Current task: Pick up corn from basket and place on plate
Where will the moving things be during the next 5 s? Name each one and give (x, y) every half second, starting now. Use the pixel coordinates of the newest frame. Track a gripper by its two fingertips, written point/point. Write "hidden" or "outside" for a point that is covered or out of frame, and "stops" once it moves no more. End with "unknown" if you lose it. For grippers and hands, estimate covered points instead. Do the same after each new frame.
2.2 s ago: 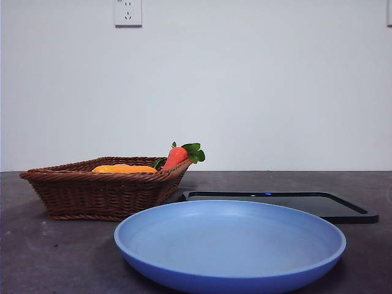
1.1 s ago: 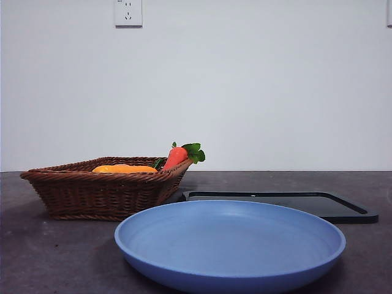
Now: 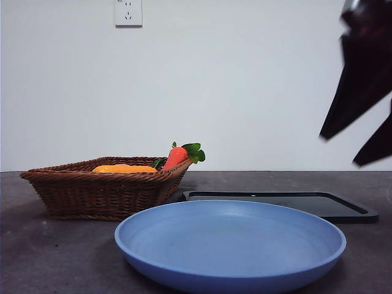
blue plate: (230, 246) (230, 246) (230, 246) (239, 236) (268, 174) (278, 91) (279, 83) (283, 88) (266, 147) (240, 148) (241, 152)
orange corn cob: (125, 174) (125, 174) (125, 174) (125, 174) (125, 174) (125, 174) (125, 174) (126, 175) (138, 97) (197, 109) (218, 136)
left gripper: outside outside outside outside (39, 92)/(75, 72) (108, 146)/(137, 147) (113, 175)/(139, 178) (116, 180)/(135, 183) (123, 99)/(151, 99) (178, 111)/(211, 109) (192, 138)/(227, 133)
right gripper: (323, 137)/(355, 164) (304, 213)/(334, 229) (306, 237)/(324, 241) (313, 223)/(324, 228) (336, 156)/(345, 162) (349, 83)/(358, 91) (349, 75)/(358, 83) (352, 78)/(360, 86) (332, 136)/(339, 141) (305, 150)/(312, 156) (306, 152)/(312, 157)

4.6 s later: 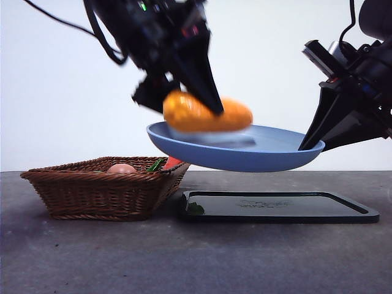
blue plate: (236, 146) (241, 152) (247, 147) (253, 164) (254, 184) (254, 192) stops
orange corn cob: (206, 114) (220, 139) (247, 136) (255, 158) (256, 179) (255, 188) stops
left gripper: (187, 116)/(221, 113) (193, 140)/(228, 134) (210, 90)/(238, 67) (210, 61)/(237, 32) (207, 58)/(232, 28) (202, 59)/(227, 31) (195, 62)/(221, 33) (195, 58)/(209, 43) (208, 45)/(212, 43) outside outside
right gripper: (301, 150)/(307, 156) (306, 152)/(313, 157) (314, 147)/(319, 154) (310, 165)/(315, 171) (308, 186)/(312, 193) (316, 166)/(332, 178) (331, 86)/(355, 104) (338, 52)/(353, 63) (339, 55)/(345, 58) stops

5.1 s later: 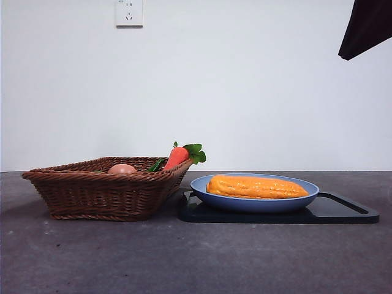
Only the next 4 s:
right gripper: (340, 56)/(346, 59) (340, 56)/(346, 59) (337, 54)/(343, 57) (325, 47)/(330, 51) (310, 34)/(315, 38) outside outside outside outside

